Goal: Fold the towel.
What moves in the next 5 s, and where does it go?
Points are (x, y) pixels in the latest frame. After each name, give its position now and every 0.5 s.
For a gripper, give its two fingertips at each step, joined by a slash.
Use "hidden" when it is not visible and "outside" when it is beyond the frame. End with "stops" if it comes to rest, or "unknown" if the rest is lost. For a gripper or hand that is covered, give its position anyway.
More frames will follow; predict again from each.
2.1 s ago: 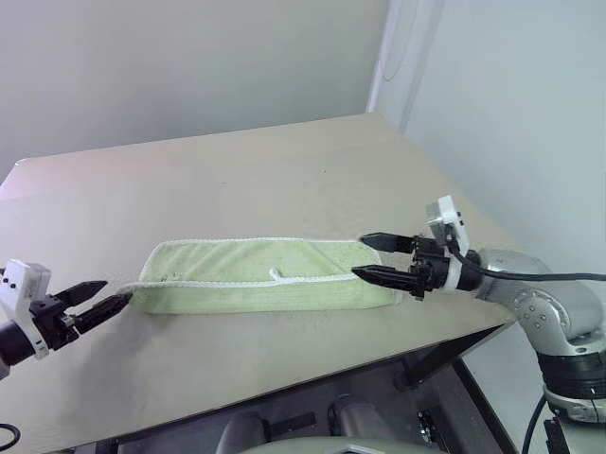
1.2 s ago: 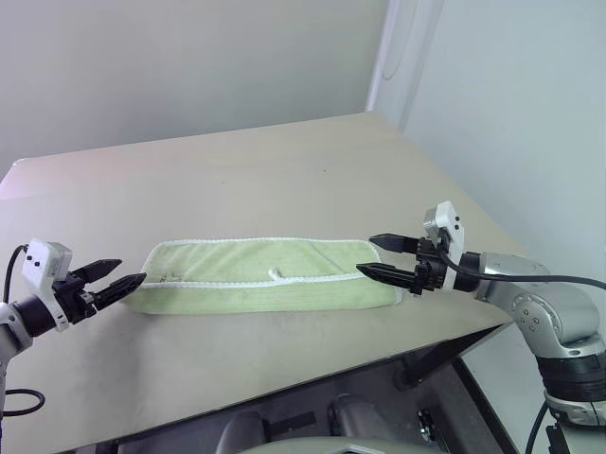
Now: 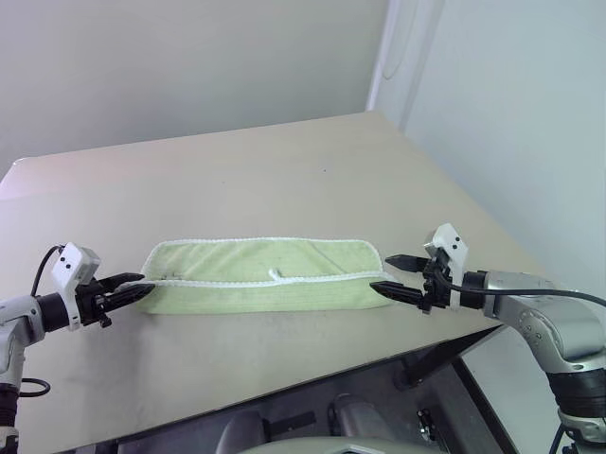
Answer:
light green towel: (265, 276) (265, 276) (265, 276) (259, 242) (246, 195) (242, 185) (246, 194) (245, 257) (248, 278) (251, 275) (250, 270)
left gripper: (145, 276)/(155, 286) (143, 282)/(148, 285) (142, 281)/(147, 284) (132, 221)/(137, 223) (106, 158)/(111, 160) (98, 160)/(104, 162) (109, 181)/(114, 183) (104, 262)/(110, 264) (114, 273)/(120, 275) (131, 259)/(137, 261) (143, 253)/(149, 255)
right gripper: (384, 260)/(369, 285) (384, 268)/(368, 290) (383, 274)/(373, 282) (380, 213)/(374, 215) (376, 146)/(369, 148) (376, 131)/(369, 132) (381, 151)/(374, 153) (386, 244)/(380, 247) (381, 262)/(375, 265) (372, 249)/(365, 252) (362, 244)/(354, 247)

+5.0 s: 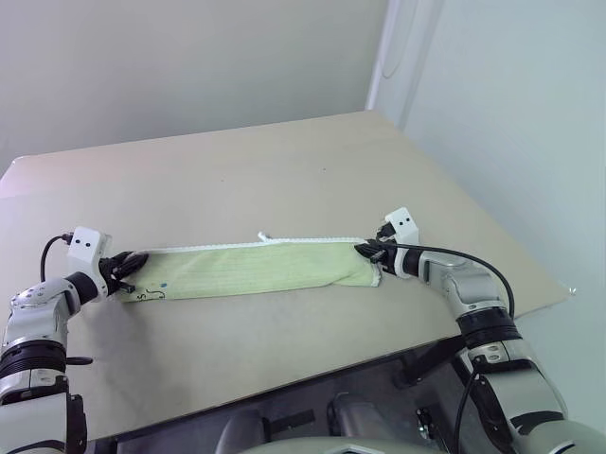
light green towel: (250, 270) (249, 270) (248, 270) (247, 270) (243, 270) (242, 269) (251, 266) (280, 258) (288, 256) (273, 262) (259, 267)
left gripper: (143, 253)/(149, 255) (155, 237)/(176, 250) (180, 228)/(204, 250) (208, 246)/(228, 272) (214, 246)/(233, 273) (211, 246)/(231, 273) (203, 247)/(224, 272) (189, 245)/(213, 267) stops
right gripper: (362, 244)/(354, 247) (373, 245)/(361, 242) (377, 260)/(369, 244) (368, 296)/(360, 272) (362, 284)/(353, 255) (354, 275)/(344, 248) (366, 252)/(361, 246) (390, 233)/(387, 229) (383, 223)/(379, 218) (337, 236)/(331, 233) (288, 259)/(283, 257)

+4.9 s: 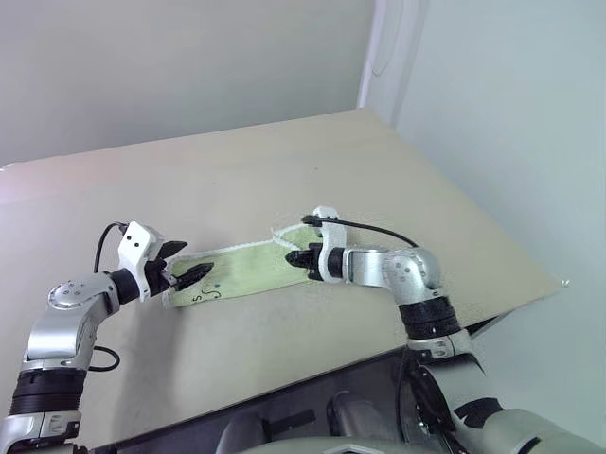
light green towel: (259, 267) (257, 267) (258, 267) (253, 267) (253, 267) (254, 266) (254, 266) (249, 266) (241, 265) (244, 264) (255, 264)
left gripper: (187, 243)/(214, 264) (187, 248)/(213, 268) (185, 245)/(211, 265) (162, 265)/(190, 276) (156, 281)/(180, 282) (170, 287)/(186, 278) (181, 284)/(195, 275) (185, 278)/(192, 275) (183, 259)/(188, 257) (208, 246)/(214, 244) (244, 248)/(250, 247)
right gripper: (290, 259)/(284, 257) (282, 259)/(276, 256) (293, 203)/(268, 210) (309, 226)/(283, 242) (305, 235)/(281, 254) (309, 223)/(284, 240) (312, 221)/(286, 237) (312, 224)/(288, 242) (312, 231)/(290, 253) (317, 236)/(295, 259) (329, 236)/(305, 257)

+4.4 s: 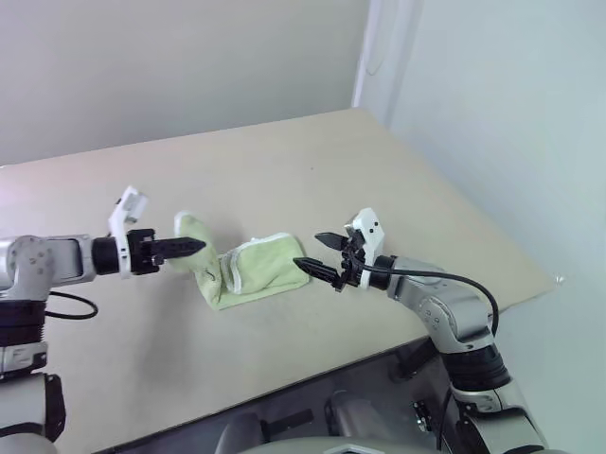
light green towel: (241, 264) (252, 264) (263, 264) (270, 264) (267, 265) (270, 266) stops
left gripper: (201, 246)/(206, 244) (237, 248)/(242, 246) (273, 250)/(279, 248) (290, 247)/(301, 247) (261, 209)/(279, 220) (236, 218)/(256, 243) (251, 241)/(268, 271) (255, 243)/(271, 270) (239, 229)/(256, 252) (223, 236)/(241, 260) (209, 242)/(230, 266)
right gripper: (314, 236)/(293, 259) (326, 236)/(303, 258) (338, 237)/(313, 256) (344, 236)/(318, 254) (341, 221)/(315, 235) (293, 227)/(269, 247) (296, 247)/(274, 272) (299, 246)/(279, 272) (289, 215)/(271, 242) (281, 242)/(274, 277) (272, 261)/(275, 302)

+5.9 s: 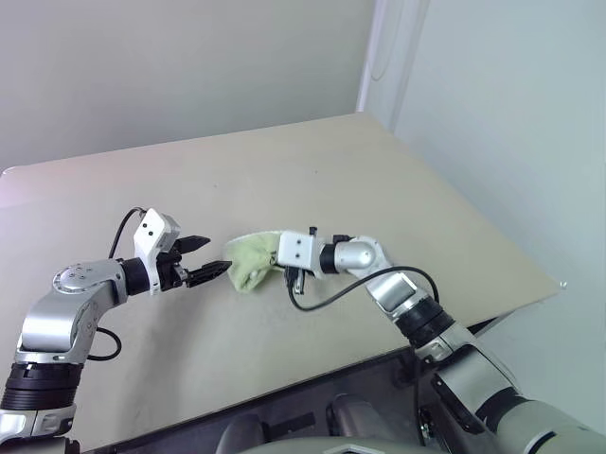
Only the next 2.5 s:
light green towel: (267, 259) (338, 184) (371, 212) (373, 226) stops
right gripper: (271, 257)/(271, 263) (346, 176)/(343, 180) (371, 213)/(369, 217) (374, 224)/(362, 243) (376, 206)/(353, 222) (366, 206)/(344, 218)

